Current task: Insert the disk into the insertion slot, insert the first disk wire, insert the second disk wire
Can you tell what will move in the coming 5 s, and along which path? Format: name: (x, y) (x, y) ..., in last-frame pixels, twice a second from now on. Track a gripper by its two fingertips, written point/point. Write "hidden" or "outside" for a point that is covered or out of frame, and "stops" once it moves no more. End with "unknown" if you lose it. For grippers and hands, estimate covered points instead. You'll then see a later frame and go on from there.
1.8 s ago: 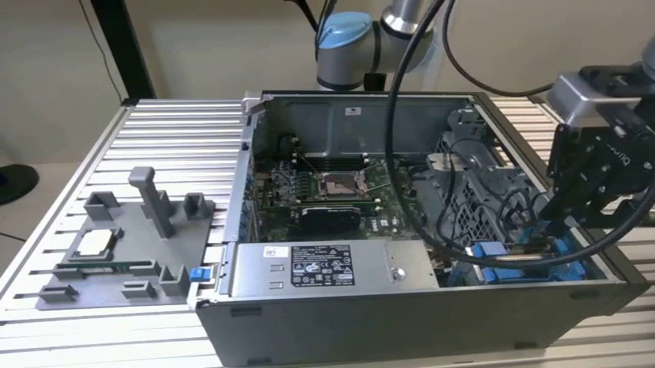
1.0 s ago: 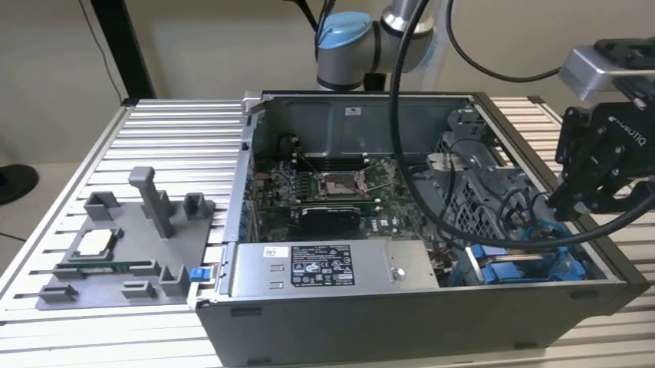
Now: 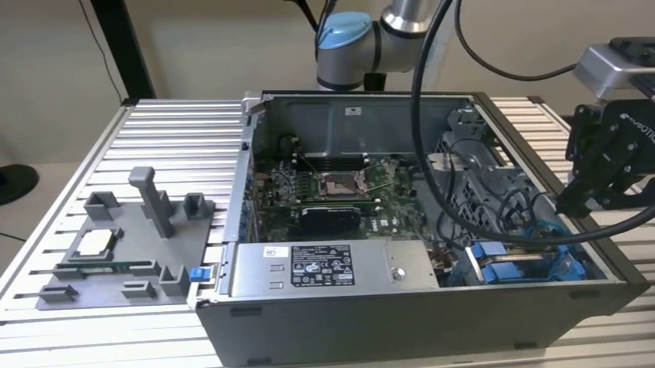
gripper: (557, 171)/(600, 231) (556, 167)/(599, 227) (556, 165)/(599, 223) (557, 164)/(600, 222) (556, 164)/(599, 221) (556, 165)/(599, 223) (557, 166)/(599, 224) (555, 169)/(597, 226) (554, 170)/(596, 228) (553, 171)/(595, 228) (564, 203)/(564, 203)

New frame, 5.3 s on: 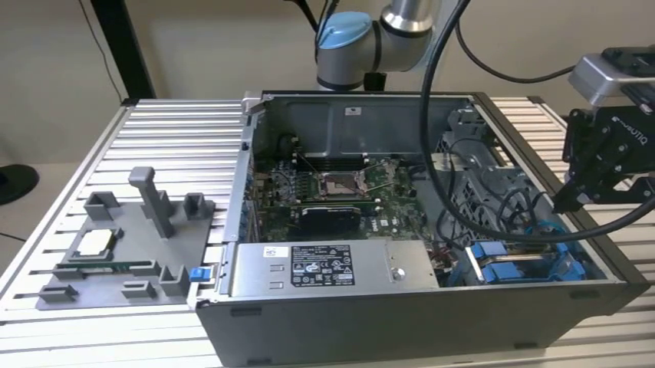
black disk cable: (534, 202) (534, 200) (530, 199) (521, 198) (512, 197) (502, 196) (499, 196) (497, 197) (496, 199) (495, 201) (494, 204)
gripper: (564, 203)/(564, 203) (564, 201)/(564, 201) (565, 195)/(565, 195) (554, 194)/(554, 194) (537, 194)/(537, 194) (520, 195)/(520, 195) (516, 195)/(516, 195) (516, 195)/(516, 195) (514, 195)/(514, 195) (514, 199)/(514, 199) (513, 204)/(513, 204)

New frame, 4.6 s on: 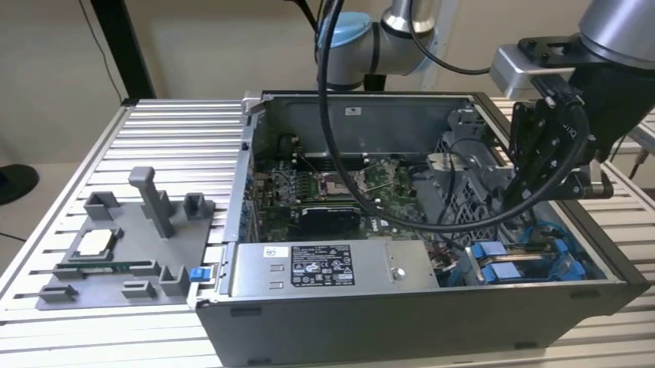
black disk cable: (494, 201) (494, 205) (494, 209) (493, 213) stops
gripper: (514, 200)/(514, 200) (512, 205)/(512, 205) (510, 210)/(510, 210) (508, 214)/(508, 214) (507, 219)/(507, 219) stops

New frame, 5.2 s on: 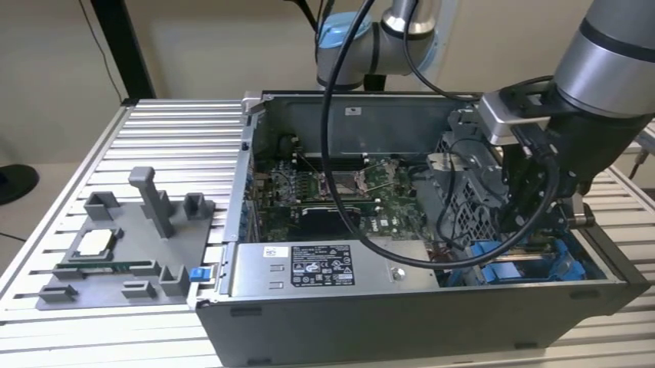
black disk cable: (493, 218) (496, 218) (504, 216) (508, 213) stops
gripper: (510, 223)/(510, 223) (515, 226)/(515, 226) (520, 229)/(520, 229) (525, 233)/(525, 233) stops

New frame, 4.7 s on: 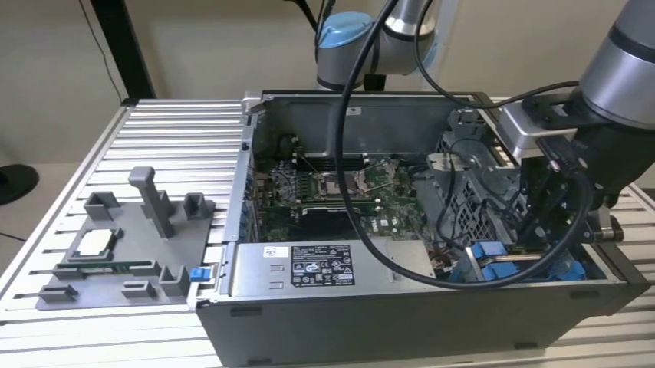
gripper: (528, 233)/(528, 233) (529, 233)/(529, 233) (529, 234)/(529, 234) (528, 235)/(528, 235) (528, 235)/(528, 235) (527, 236)/(527, 236) (527, 236)/(527, 236) (526, 237)/(526, 237) (526, 238)/(526, 238) (513, 204)/(549, 265) (514, 202)/(551, 263)

